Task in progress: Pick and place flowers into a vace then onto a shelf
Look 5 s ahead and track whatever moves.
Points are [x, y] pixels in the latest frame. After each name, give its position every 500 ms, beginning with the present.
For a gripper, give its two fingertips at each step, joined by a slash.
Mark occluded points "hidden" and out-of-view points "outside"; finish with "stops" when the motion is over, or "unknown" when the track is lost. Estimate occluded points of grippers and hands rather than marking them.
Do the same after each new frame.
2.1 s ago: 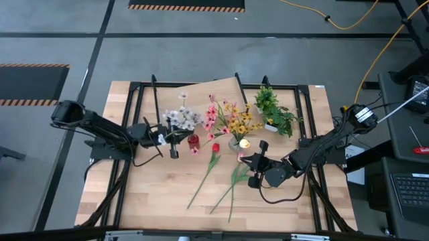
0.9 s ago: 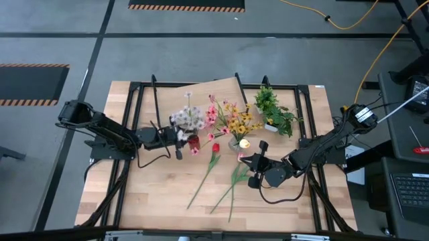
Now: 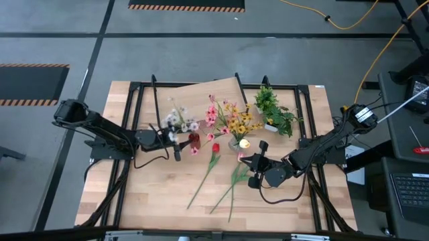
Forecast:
robot's left gripper: [193, 131]/[195, 140] [188, 130]/[190, 139] [181, 130]/[184, 139] [181, 139]/[183, 149] [174, 158]/[174, 161] [176, 172]/[176, 172] [181, 179]/[181, 179] [193, 179]/[193, 179] [201, 172]/[203, 177] [204, 170]/[208, 178] [204, 173]/[207, 179]
robot's right gripper: [240, 160]/[240, 159] [240, 160]/[240, 159] [240, 160]/[240, 159] [240, 160]/[240, 159] [238, 168]/[238, 167] [239, 175]/[239, 174] [240, 174]/[240, 173] [240, 174]/[240, 173] [242, 174]/[242, 173] stops

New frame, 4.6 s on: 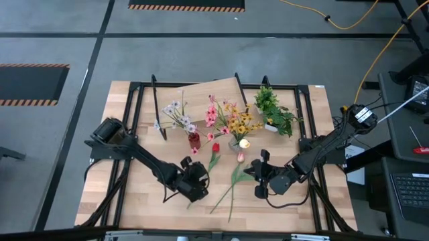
red tulip: [207, 171] [207, 170] [206, 171] [202, 176] [189, 174] [179, 172] [182, 175] [185, 178] [190, 190] [185, 179] [189, 159]
robot's left gripper: [204, 170]/[208, 178] [204, 173]/[207, 180] [199, 177]/[200, 178] [195, 183]/[195, 183] [187, 182]/[187, 182] [174, 173]/[174, 173] [172, 170]/[172, 170] [178, 176]/[178, 176] [186, 191]/[186, 192] [184, 178]/[184, 178] [194, 156]/[194, 156]

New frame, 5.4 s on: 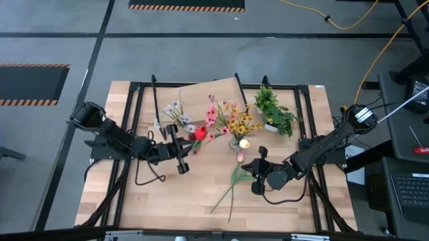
white flower bunch: [180, 120] [179, 118] [180, 117] [180, 117] [180, 116] [180, 116] [185, 115] [187, 114] [186, 113] [183, 114] [180, 114]
red tulip: [194, 143] [196, 138] [197, 136] [197, 134] [198, 131] [201, 135] [202, 133] [202, 129] [201, 128] [199, 127] [198, 126]
robot's left gripper: [199, 143]/[199, 143] [200, 137]/[200, 137] [198, 138]/[198, 138] [199, 136]/[199, 136] [200, 133]/[200, 133] [202, 136]/[202, 136] [204, 134]/[204, 134] [201, 132]/[201, 132] [200, 131]/[200, 131] [198, 132]/[198, 132] [196, 130]/[196, 131]

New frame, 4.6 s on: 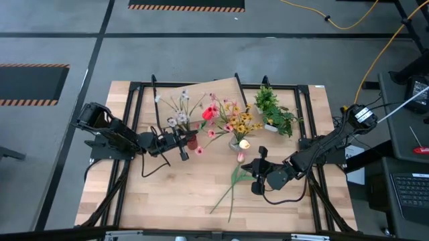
robot's left gripper: [198, 132]/[198, 132] [196, 131]/[196, 131] [194, 131]/[195, 133] [190, 127]/[194, 134] [186, 132]/[191, 140] [181, 144]/[186, 152] [178, 174]/[180, 180] [185, 194]/[185, 194] [189, 191]/[189, 191] [193, 184]/[193, 184] [191, 187]/[191, 187]
robot's right gripper: [241, 168]/[242, 167] [241, 168]/[242, 167] [241, 168]/[241, 167] [241, 168]/[241, 167] [241, 168]/[242, 167] [241, 168]/[241, 167] [239, 177]/[239, 177] [239, 186]/[239, 186] [245, 190]/[245, 190] [236, 199]/[236, 199] [235, 185]/[235, 185]

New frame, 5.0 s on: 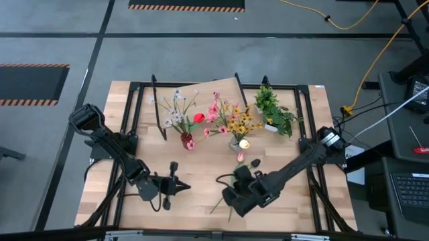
pink tulip: [235, 182] [235, 182] [235, 182] [235, 182] [235, 182] [235, 182] [235, 182] [236, 182] [240, 184] [243, 187] [243, 189]
robot's left gripper: [191, 187]/[191, 187] [187, 190]/[187, 190] [186, 191]/[185, 191] [185, 191]/[185, 191] [185, 191]/[185, 191] [185, 192]/[185, 192] stops

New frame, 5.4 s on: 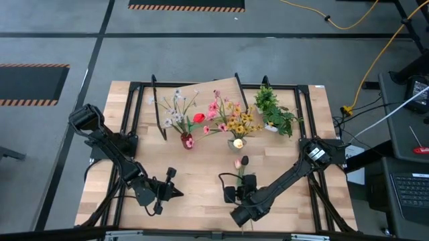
robot's right gripper: [241, 189]/[242, 189] [239, 189]/[244, 189] [241, 188]/[246, 189] [241, 186]/[245, 187] [240, 186]/[245, 187] [240, 185]/[245, 186] [241, 184]/[245, 185] [239, 182]/[244, 183] [242, 180]/[247, 181] stops

